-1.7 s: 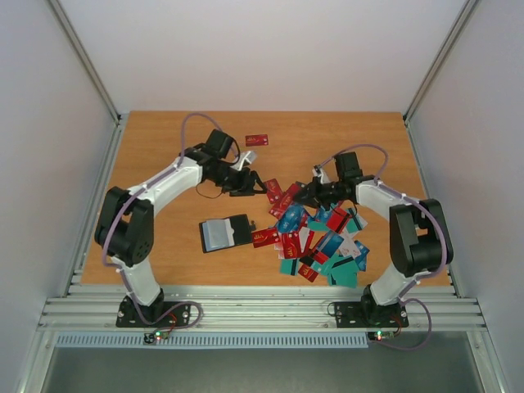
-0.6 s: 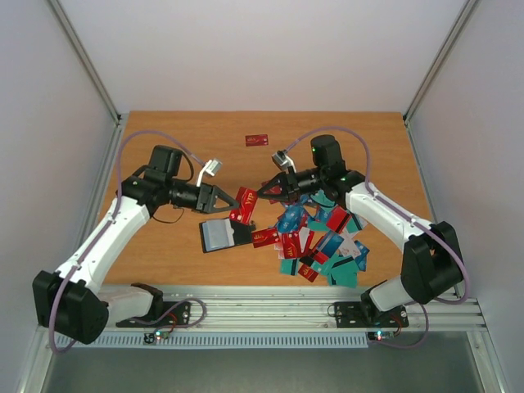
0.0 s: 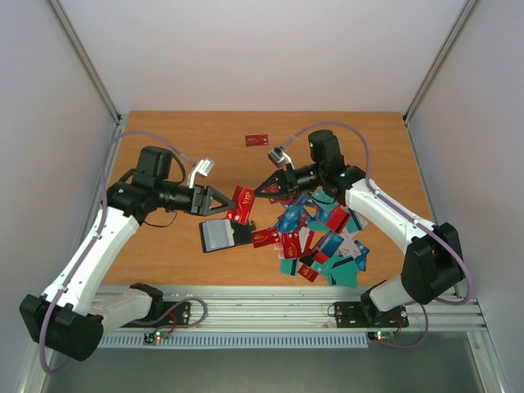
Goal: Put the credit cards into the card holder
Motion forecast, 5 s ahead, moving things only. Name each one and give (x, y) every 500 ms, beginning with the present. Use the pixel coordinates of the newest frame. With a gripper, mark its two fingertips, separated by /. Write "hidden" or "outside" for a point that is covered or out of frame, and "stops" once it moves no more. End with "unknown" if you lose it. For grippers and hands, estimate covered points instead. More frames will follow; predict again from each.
red VIP credit card: (241, 205) (241, 200) (242, 194) (241, 181) (243, 183) (259, 202) (266, 211) (270, 215) stops
robot's left gripper: (227, 204)/(233, 205) (231, 205)/(233, 205) (235, 196)/(235, 196) (234, 183)/(234, 183) (231, 187)/(234, 182) (201, 218)/(222, 210) (206, 227)/(227, 220) (207, 227)/(228, 220) (204, 227)/(226, 220) (206, 226)/(228, 219) (209, 226)/(230, 218)
robot's right gripper: (255, 194)/(255, 194) (253, 192)/(253, 192) (250, 185)/(251, 192) (245, 177)/(245, 180) (245, 181)/(245, 182) (263, 204)/(264, 204) (271, 212)/(272, 213) (273, 215)/(273, 215) (273, 216)/(274, 216) stops

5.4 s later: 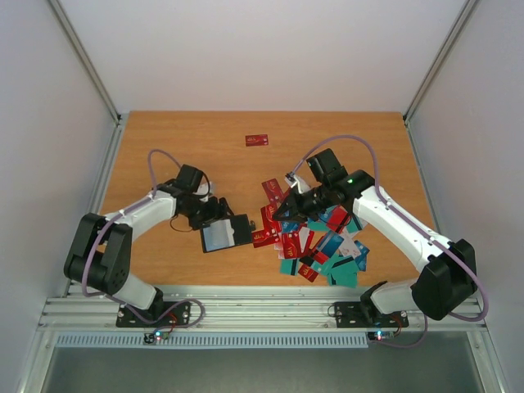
red VIP credit card: (270, 219) (270, 219) (260, 222) (250, 226) (243, 230) (239, 229) (238, 229) (237, 230) (235, 231) (231, 231) (229, 231)
robot's left gripper: (214, 223)/(233, 216) (230, 219)/(249, 213) (241, 220)/(258, 211) (241, 219)/(258, 210) (237, 212)/(254, 202) (231, 211)/(247, 199) (205, 210)/(223, 202) (198, 229)/(207, 226) (197, 233)/(203, 231) stops
robot's right gripper: (274, 218)/(274, 218) (273, 218)/(274, 219) (267, 218)/(268, 218) (251, 225)/(252, 225) (247, 231)/(247, 231) (240, 229)/(240, 229) (239, 229)/(239, 229) (237, 229)/(237, 229) (236, 230)/(237, 231) (233, 230)/(233, 230) (230, 230)/(231, 230)

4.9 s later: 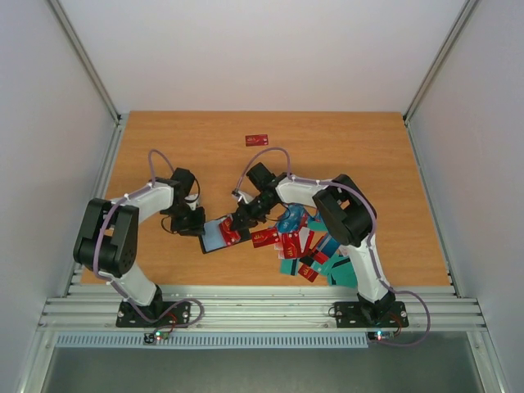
black card holder with clear sleeves: (224, 233) (224, 233) (224, 233) (224, 233) (224, 233) (224, 233) (228, 235) (233, 235) (235, 235) stops
robot's left gripper: (198, 234)/(204, 233) (198, 234)/(204, 233) (197, 234)/(204, 233) (191, 223)/(203, 220) (190, 240)/(198, 238) (195, 243)/(203, 240) (199, 242)/(206, 239) (200, 241)/(207, 239) (206, 239)/(210, 237) (211, 237)/(214, 235) (211, 237)/(214, 235)
robot's right gripper: (231, 230)/(231, 230) (228, 229)/(228, 229) (226, 227)/(226, 227) (226, 229)/(226, 229) (224, 230)/(225, 230) (222, 231)/(223, 231) (225, 235)/(231, 236) (231, 238)/(241, 238) (230, 239)/(240, 238) stops

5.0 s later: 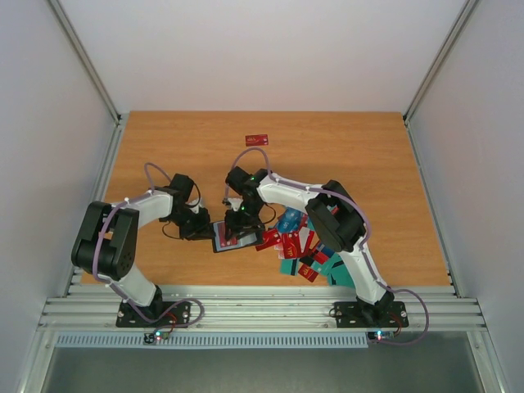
robot's left gripper: (211, 237)/(214, 235) (211, 237)/(214, 235) (202, 233)/(208, 231) (212, 228)/(216, 227) (218, 227)/(222, 224) (220, 231)/(225, 228) stops
robot's right gripper: (227, 240)/(236, 238) (227, 239)/(237, 238) (233, 237)/(247, 233) (233, 233)/(241, 231) (236, 233)/(239, 233) stops

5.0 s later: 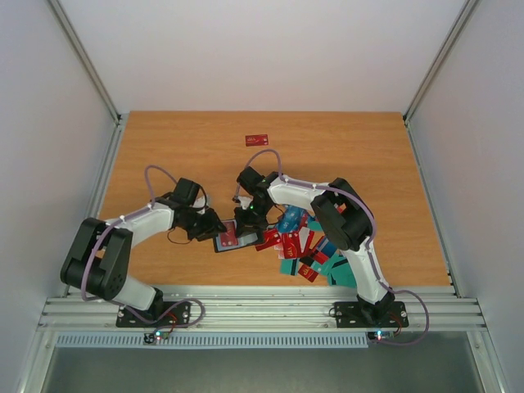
red VIP credit card: (228, 233) (229, 233) (229, 233) (226, 231) (222, 229) (219, 228) hidden (224, 227) stops
black card holder with clear sleeves: (237, 234) (237, 234) (237, 234) (232, 232) (225, 230) (219, 228) stops
robot's left gripper: (218, 234)/(226, 230) (221, 234)/(228, 230) (221, 229)/(228, 227) (229, 227)/(229, 227) (227, 220)/(227, 220) (215, 219)/(216, 219) (224, 219)/(227, 219) (232, 221)/(248, 222) (245, 214)/(262, 214) (266, 225)/(275, 224) (280, 237)/(288, 237)
robot's right gripper: (237, 237)/(238, 237) (237, 237)/(238, 237) (237, 236)/(238, 236) (238, 236)/(239, 236) (245, 227)/(245, 227) (271, 220)/(272, 220) (290, 220)/(291, 220) (298, 220)/(301, 220) (304, 229)/(312, 231) (303, 241)/(314, 248) (297, 246)/(308, 254)

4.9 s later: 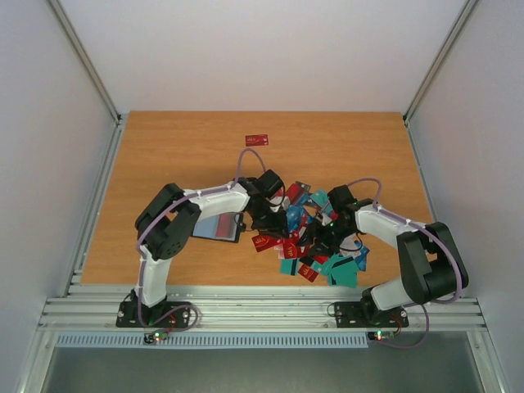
red VIP credit card: (292, 245) (296, 246) (296, 247) (300, 248) (304, 249) (310, 245) (305, 217) (290, 192) (276, 191) (267, 191) (263, 191)
robot's left gripper: (279, 237)/(288, 237) (283, 236)/(291, 236) (287, 241)/(295, 241) (293, 245)/(300, 244) (295, 247)/(301, 246) (292, 245)/(299, 244) (271, 208)/(281, 206) (254, 191)/(261, 190) (259, 191)/(262, 189) (261, 186)/(261, 186) (256, 187)/(256, 187)
robot's right gripper: (297, 245)/(308, 253) (295, 249)/(305, 258) (293, 250)/(302, 258) (295, 254)/(300, 258) (299, 256)/(300, 257) (305, 254)/(306, 255) (300, 224)/(301, 224) (285, 202)/(285, 202) (266, 206)/(266, 206) (261, 197)/(265, 199) (265, 192)/(267, 194)

